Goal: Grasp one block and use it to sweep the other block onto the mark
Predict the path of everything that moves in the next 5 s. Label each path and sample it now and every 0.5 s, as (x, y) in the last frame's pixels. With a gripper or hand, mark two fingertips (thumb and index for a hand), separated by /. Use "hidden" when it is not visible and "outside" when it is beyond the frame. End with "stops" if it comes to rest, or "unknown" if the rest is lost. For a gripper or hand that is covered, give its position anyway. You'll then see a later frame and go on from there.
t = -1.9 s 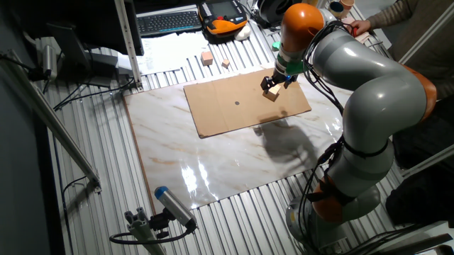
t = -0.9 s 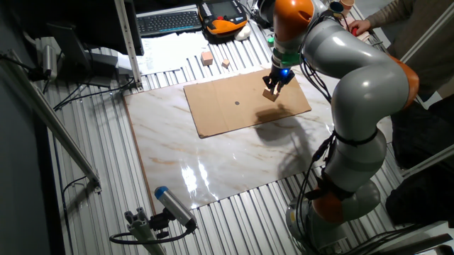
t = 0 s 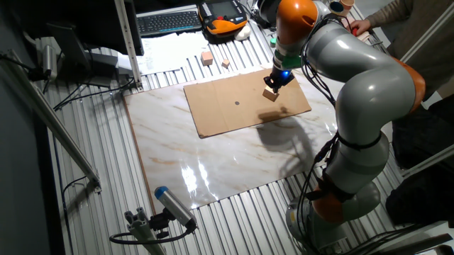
wooden block: (272, 91) (272, 91) (272, 91) (272, 91) (272, 91) (272, 91) (272, 91) (272, 91) (271, 91) (264, 93) (249, 97)
red-handled screwdriver: (352, 41) (352, 41) (352, 41) (352, 41) (351, 42) (349, 41) (347, 40) hidden (289, 70) (282, 77) (268, 82)
hand on the left: (356, 34)/(350, 30) (356, 34)/(350, 30) (356, 34)/(350, 30) (356, 34)/(350, 30) (356, 34)/(349, 31) (356, 34)/(348, 32) (354, 33)/(346, 31) (341, 38)/(334, 35) (313, 53)/(306, 51) (297, 66)/(291, 64) (286, 70)/(280, 68)
hand on the right: outside outside outside (440, 64)/(441, 71) (428, 87)/(427, 92) (417, 94)/(415, 99) (411, 94)/(409, 100) (407, 94)/(406, 99) (403, 94)/(405, 99) stops
gripper: (273, 91)/(273, 91) (273, 91)/(273, 91) (273, 91)/(273, 91) (273, 91)/(273, 91) (274, 91)/(274, 91) (270, 87)/(273, 87) (265, 87)/(276, 86) (263, 86)/(278, 86) (263, 84)/(278, 86) (261, 79)/(279, 81) (255, 79)/(274, 80)

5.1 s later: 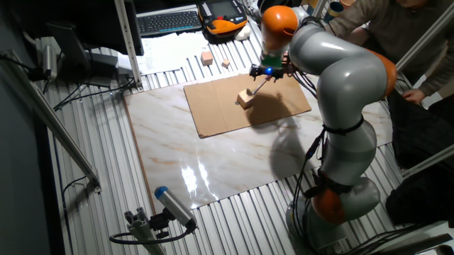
wooden block: (245, 98) (237, 104) (229, 108) stops
red-handled screwdriver: (265, 82) (258, 86) (248, 90) (260, 83) (313, 55) (347, 39) (349, 38) stops
hand on the left: (284, 71)/(277, 69) (277, 74)/(270, 72) (266, 78)/(259, 76) (277, 71)/(271, 69) (324, 45)/(318, 42) (353, 29)/(347, 26) stops
gripper: (254, 79)/(272, 81) (248, 84)/(262, 87) (246, 84)/(264, 87) (246, 84)/(264, 87) (245, 84)/(259, 88) (238, 85)/(251, 90) (238, 86)/(252, 89) (237, 87)/(252, 89) (234, 85)/(248, 88) (223, 87)/(237, 91) (218, 88)/(235, 95)

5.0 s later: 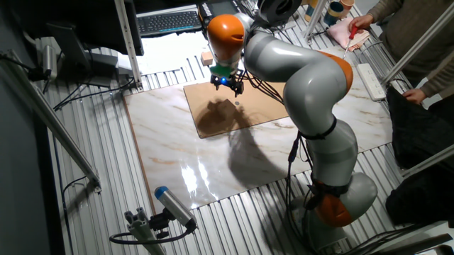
gripper: (218, 88)/(235, 95) (217, 89)/(235, 95) (217, 88)/(234, 95) (218, 89)/(233, 95) (217, 89)/(235, 95) (216, 89)/(233, 95) (214, 93)/(231, 100) (216, 98)/(233, 105) (216, 101)/(232, 109) stops

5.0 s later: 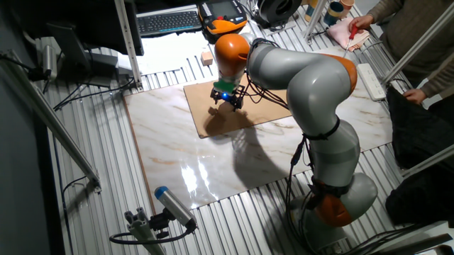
wooden block: (226, 109) (226, 109) (226, 109) (226, 108) (227, 108) (229, 106) (233, 103) (234, 102) (236, 102) (237, 101) (240, 101)
gripper: (217, 103)/(233, 110) (217, 102)/(233, 109) (219, 105)/(231, 109) (220, 105)/(231, 109) (221, 105)/(233, 108) (222, 103)/(234, 107) (225, 101)/(237, 104) (228, 100)/(240, 102) (229, 99)/(241, 102) (230, 99)/(242, 101) (233, 98)/(245, 100)

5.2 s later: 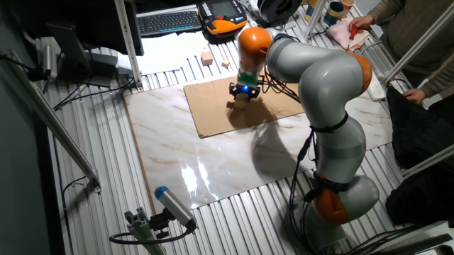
wooden block: (241, 101) (245, 100) (248, 98) (253, 97) (258, 96) stops
gripper: (234, 98)/(246, 100) (239, 97)/(250, 98) (242, 96)/(254, 97) (246, 95)/(258, 96) (251, 94)/(262, 94) (252, 93)/(264, 94) (252, 93)/(264, 94) (249, 89)/(266, 91) (245, 81)/(259, 83) (240, 78)/(247, 79) (236, 80)/(236, 80)

